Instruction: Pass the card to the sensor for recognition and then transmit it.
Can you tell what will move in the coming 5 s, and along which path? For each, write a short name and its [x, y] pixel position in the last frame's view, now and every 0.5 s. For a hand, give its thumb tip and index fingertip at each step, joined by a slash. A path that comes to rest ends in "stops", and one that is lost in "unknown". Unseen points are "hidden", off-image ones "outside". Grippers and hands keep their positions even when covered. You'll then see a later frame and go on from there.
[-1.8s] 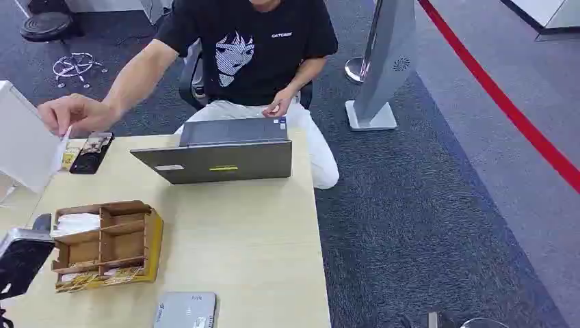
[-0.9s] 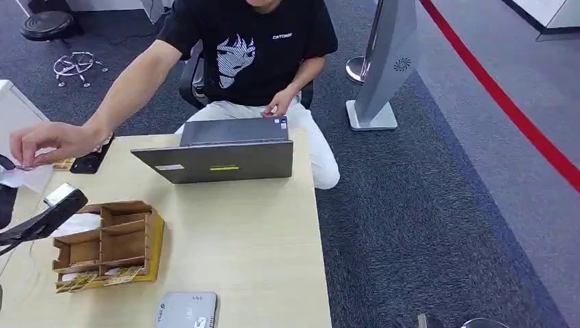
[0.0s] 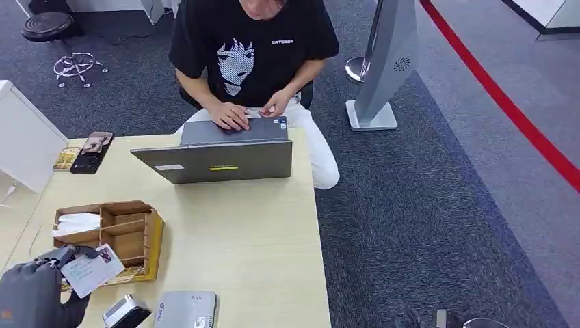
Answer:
white ID card: [92, 270] [134, 298] [152, 306] [167, 313] [159, 309] [117, 273] [74, 236] [99, 212] [124, 188] [149, 163] [153, 159]
left robot hand: [86, 283]/[96, 254] [126, 307]/[139, 284] [144, 313]/[155, 292] [158, 318]/[169, 300] [152, 315]/[163, 299] [109, 280]/[119, 261] [67, 245]/[76, 224] [65, 245]/[53, 212] [63, 246]/[30, 200] [62, 246]/[7, 188] [66, 276]/[26, 236]
right robot hand: [390, 327]/[410, 313] [390, 327]/[408, 311] [388, 327]/[405, 312] [386, 327]/[403, 312] [385, 327]/[403, 308] [382, 327]/[399, 310] [379, 327]/[395, 312] [379, 327]/[395, 313] [379, 327]/[395, 314] [379, 327]/[395, 315] [383, 327]/[400, 313]
human hand on the left: [246, 114]/[247, 128] [244, 111]/[245, 127] [244, 112]/[244, 129] [245, 113]/[244, 130] [245, 113]/[244, 129] [242, 110]/[241, 126] [238, 107]/[237, 123] [206, 127]/[202, 141] [173, 146]/[167, 158] [140, 166]/[132, 176] [179, 145]/[176, 158]

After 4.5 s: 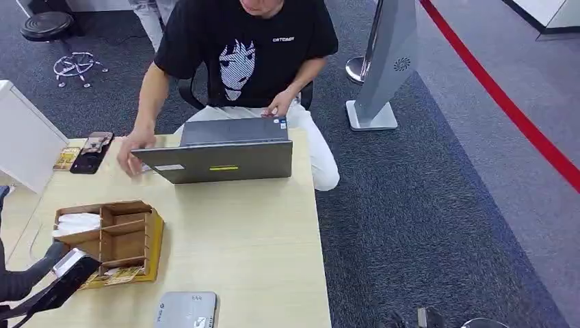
white ID card: [149, 163] [153, 159] [158, 154] [161, 150] stops
yellow card packet: [78, 282] [78, 282] [78, 282] [78, 282] [78, 282] [78, 282] [78, 282] [77, 279] [73, 273] [71, 268] hidden
left robot hand: [62, 246]/[7, 188] [66, 276]/[26, 236] [71, 305]/[45, 284] [74, 326]/[61, 314] [73, 316]/[64, 276] [72, 307]/[68, 245] [76, 304]/[71, 244] [75, 298]/[71, 248] [66, 285]/[66, 257] [51, 266]/[53, 255] [10, 220]/[9, 206]
right robot hand: [379, 327]/[395, 315] [383, 327]/[400, 313] [387, 327]/[404, 311] [389, 327]/[407, 310] [384, 327]/[401, 312] [380, 327]/[397, 312] [379, 327]/[396, 311] stops
human hand on the left: [140, 166]/[132, 176] [179, 145]/[176, 158] [218, 125]/[219, 141] [249, 109]/[254, 127] [249, 109]/[253, 127] [248, 109]/[251, 127] [246, 111]/[249, 128] [246, 112]/[248, 129] [247, 112]/[249, 129] [248, 111]/[249, 128] [245, 106]/[245, 123]

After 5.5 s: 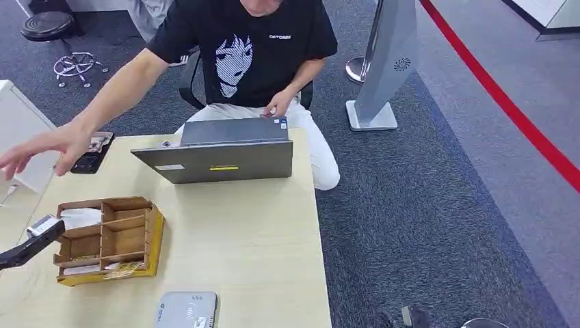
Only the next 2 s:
yellow card packet: hidden [7, 179] [159, 141] [162, 142] [165, 142]
human hand on the left: [59, 174]/[8, 178] [13, 180]/[0, 180] [147, 140]/[141, 140] [147, 142]/[141, 143] [148, 144]/[141, 146]
human hand on the right: [265, 112]/[268, 116] [267, 114]/[273, 117] [266, 111]/[270, 116] [259, 65]/[266, 68] [253, 19]/[262, 19]

